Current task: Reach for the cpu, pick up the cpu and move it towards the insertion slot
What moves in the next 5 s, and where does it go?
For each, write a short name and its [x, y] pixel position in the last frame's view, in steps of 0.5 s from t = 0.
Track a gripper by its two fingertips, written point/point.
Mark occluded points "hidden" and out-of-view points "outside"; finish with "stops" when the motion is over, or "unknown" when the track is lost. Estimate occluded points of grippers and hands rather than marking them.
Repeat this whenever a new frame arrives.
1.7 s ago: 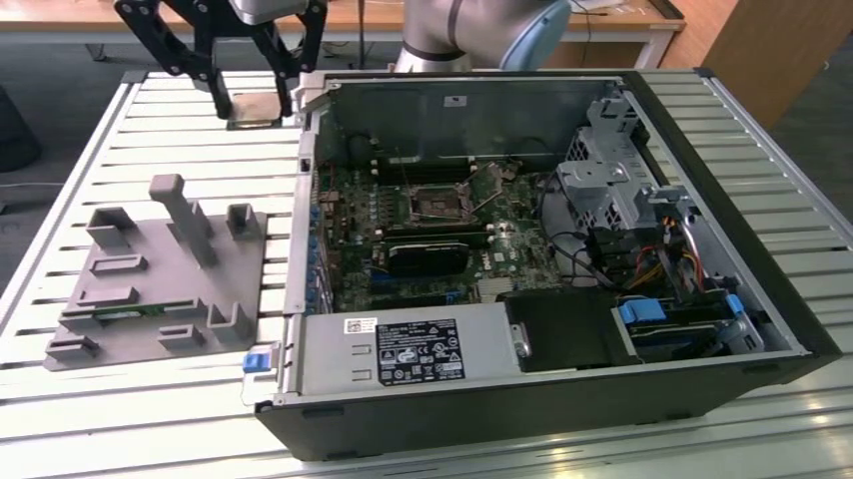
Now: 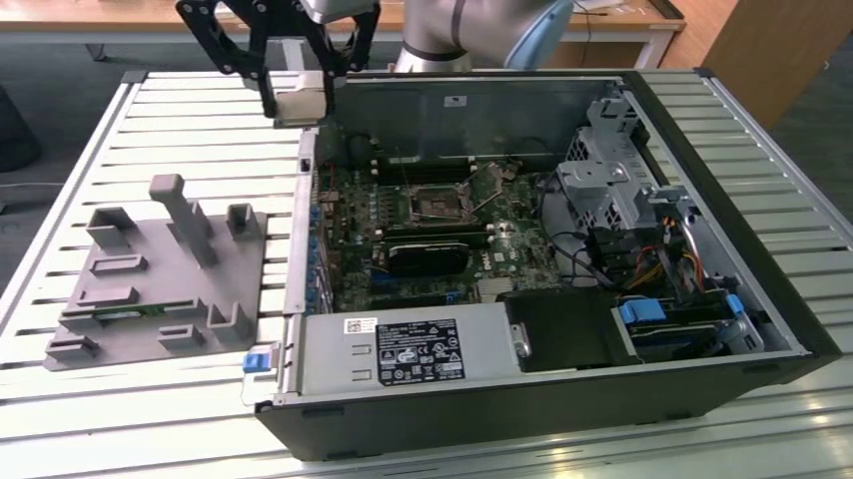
silver CPU chip: [301, 108] [313, 107] [325, 106] [335, 106] [350, 105] [362, 104] [373, 101] [379, 94] [382, 87] [384, 81] [395, 77]
gripper: [332, 104]/[280, 105] [343, 104]/[291, 105] [353, 103]/[302, 105] [365, 103]/[314, 104] [379, 102]/[329, 103] [392, 100]/[343, 101] [402, 97]/[353, 99] [406, 90]/[359, 92] [408, 84]/[361, 85] [410, 77]/[364, 78] [418, 72]/[373, 73]

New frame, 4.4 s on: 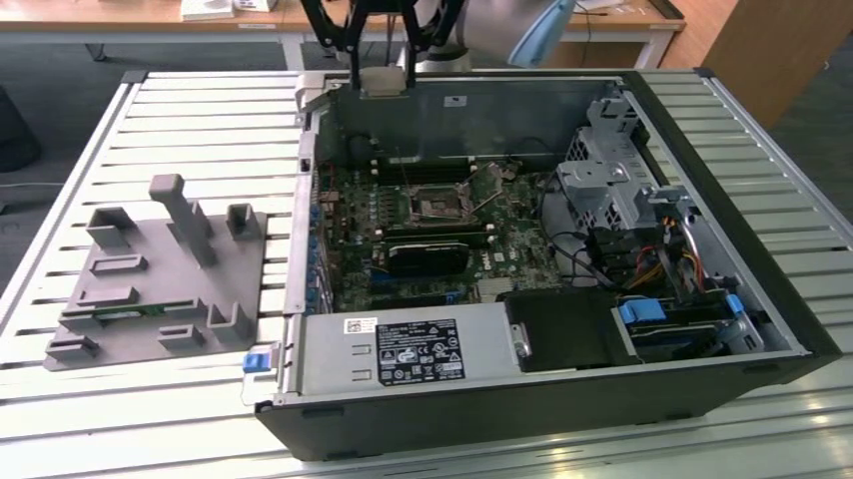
silver CPU chip: [382, 82] [393, 78] [405, 75] [418, 73] [425, 70] [426, 69] [431, 68] stops
gripper: [409, 78]/[363, 79] [416, 73]/[371, 74] [430, 70]/[386, 71] [443, 70]/[400, 70] [449, 68]/[407, 68] [449, 66]/[407, 67] [454, 65]/[413, 66] stops

